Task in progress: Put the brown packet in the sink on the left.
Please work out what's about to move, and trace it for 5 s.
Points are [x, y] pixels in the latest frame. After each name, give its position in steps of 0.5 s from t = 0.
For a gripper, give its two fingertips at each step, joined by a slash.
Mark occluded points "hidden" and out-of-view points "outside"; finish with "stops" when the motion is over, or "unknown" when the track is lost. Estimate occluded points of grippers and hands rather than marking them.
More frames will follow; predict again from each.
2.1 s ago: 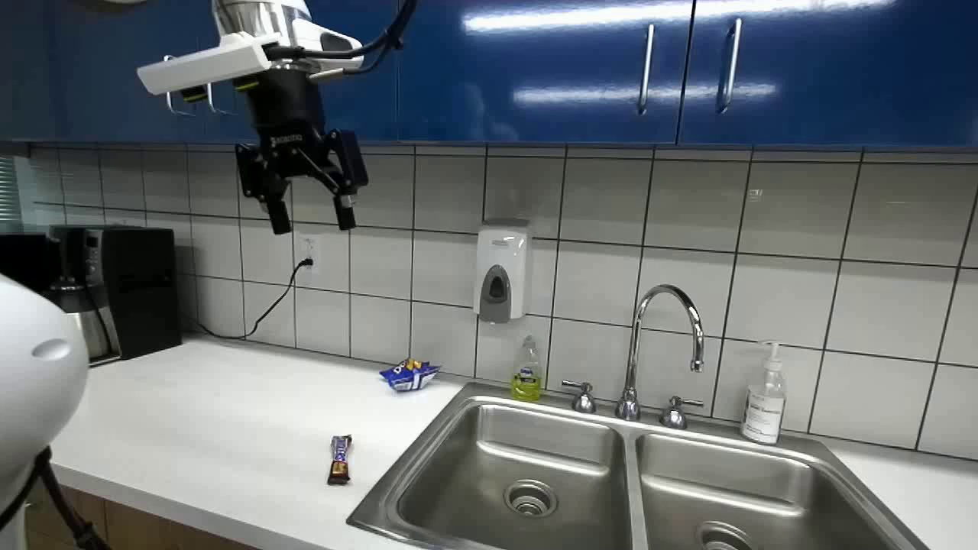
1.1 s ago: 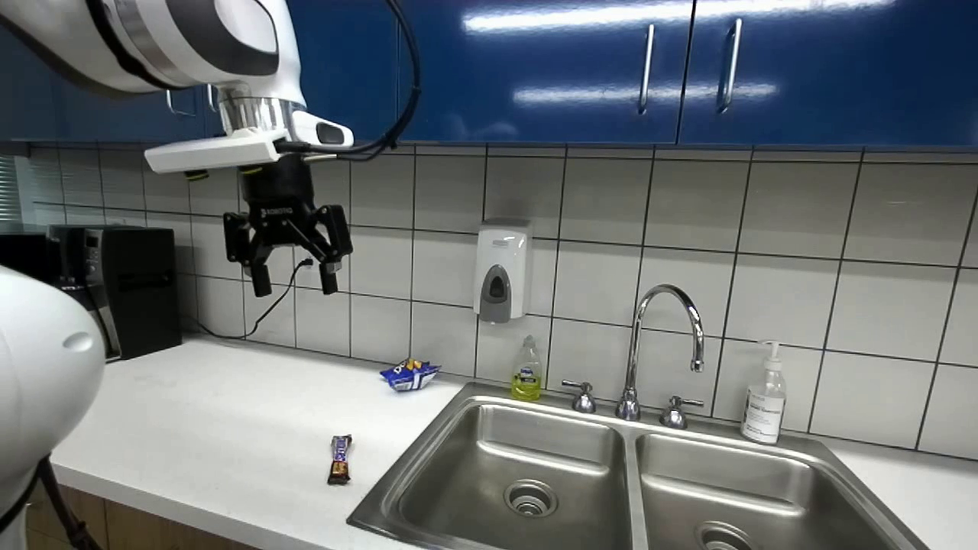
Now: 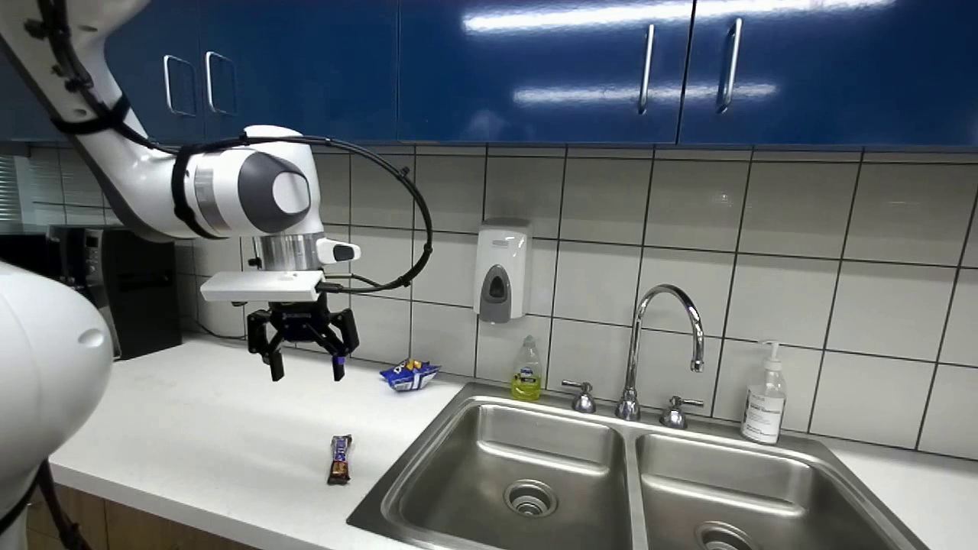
gripper: [338, 377]/[281, 379] [345, 398]/[290, 400] [355, 412]/[303, 413] [356, 432]/[305, 430] [351, 443]/[300, 441] [356, 449]/[305, 449] [358, 452]/[307, 452] [359, 451]/[308, 451] [358, 453]/[307, 454] [353, 458]/[315, 459] [341, 461]/[331, 462]

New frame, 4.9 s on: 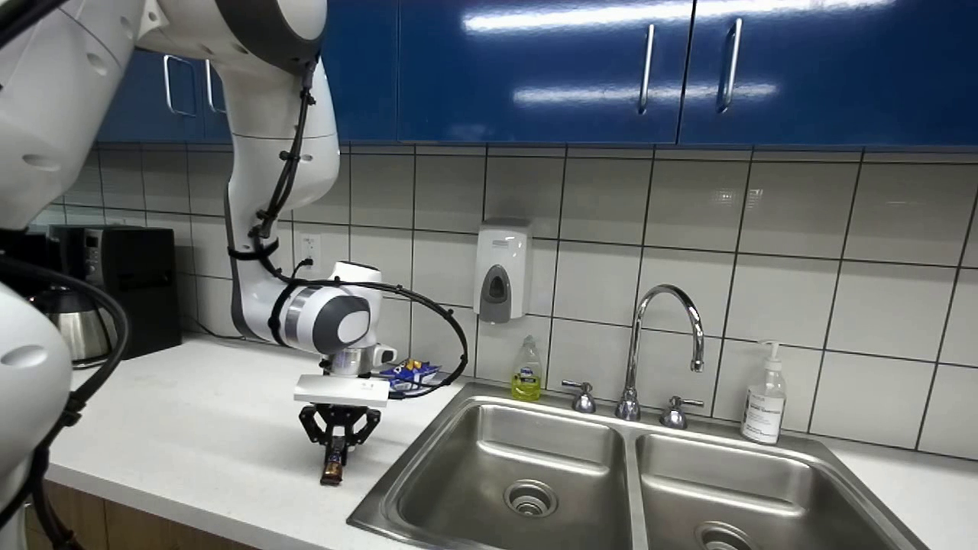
brown candy bar packet: [335, 460] [340, 458] [356, 437] [367, 418] [397, 417] [441, 424] [479, 433] [496, 458] [497, 500] [498, 520] [500, 537]
gripper: [343, 462]/[327, 462] [347, 460]/[337, 461] [362, 442]/[352, 442] [372, 419]/[362, 419] [404, 416]/[395, 416] [450, 424]/[441, 423] [490, 431]/[481, 430] [506, 457]/[496, 455] [506, 500]/[496, 499] [506, 531]/[497, 529] [509, 541]/[499, 539]

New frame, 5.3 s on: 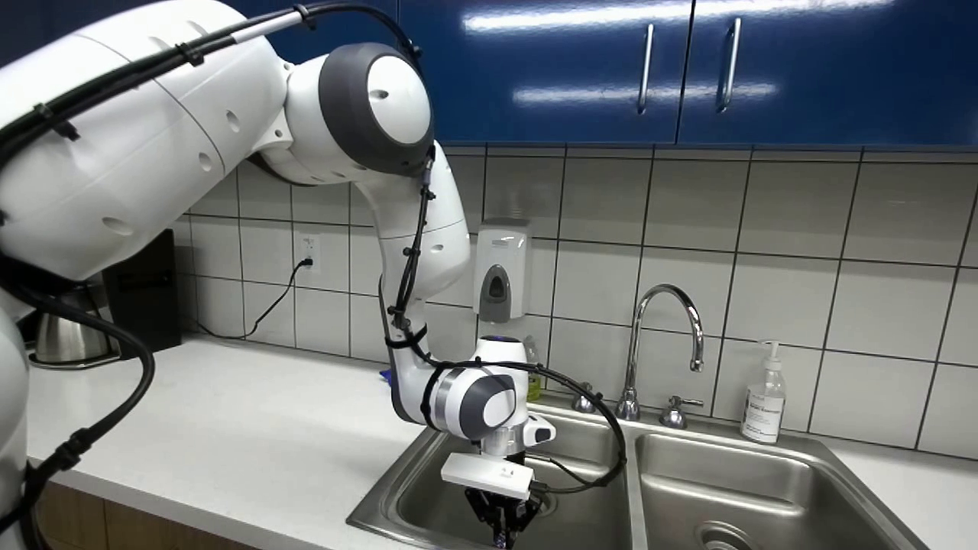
gripper: [508, 548]/[498, 547] outside outside [530, 548]/[489, 539] [539, 513]/[493, 504] [536, 477]/[492, 471] [520, 457]/[474, 451] [496, 425]/[449, 421] [471, 400]/[420, 399] [446, 385]/[392, 385] [436, 371]/[379, 372]

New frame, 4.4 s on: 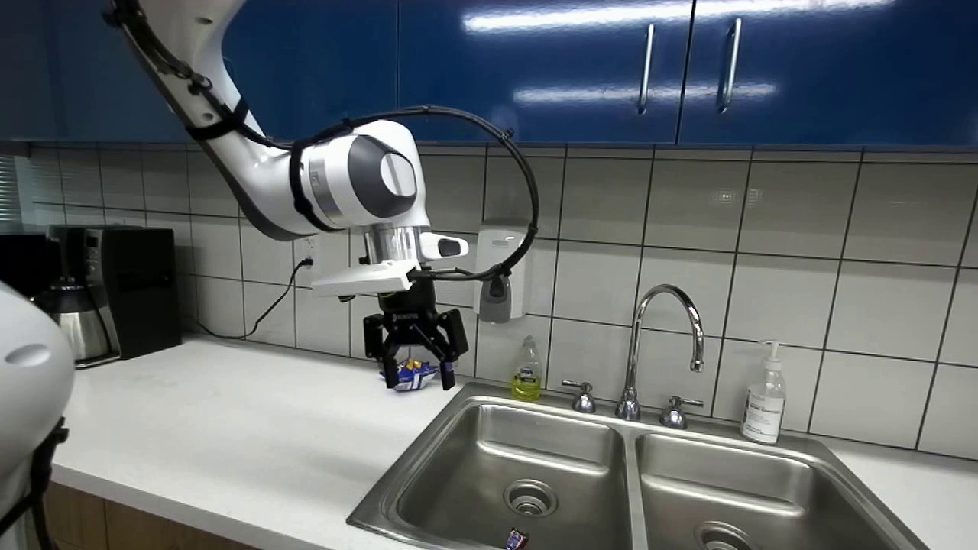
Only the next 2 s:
gripper: [449, 388]/[395, 388] [437, 374]/[381, 375] stops

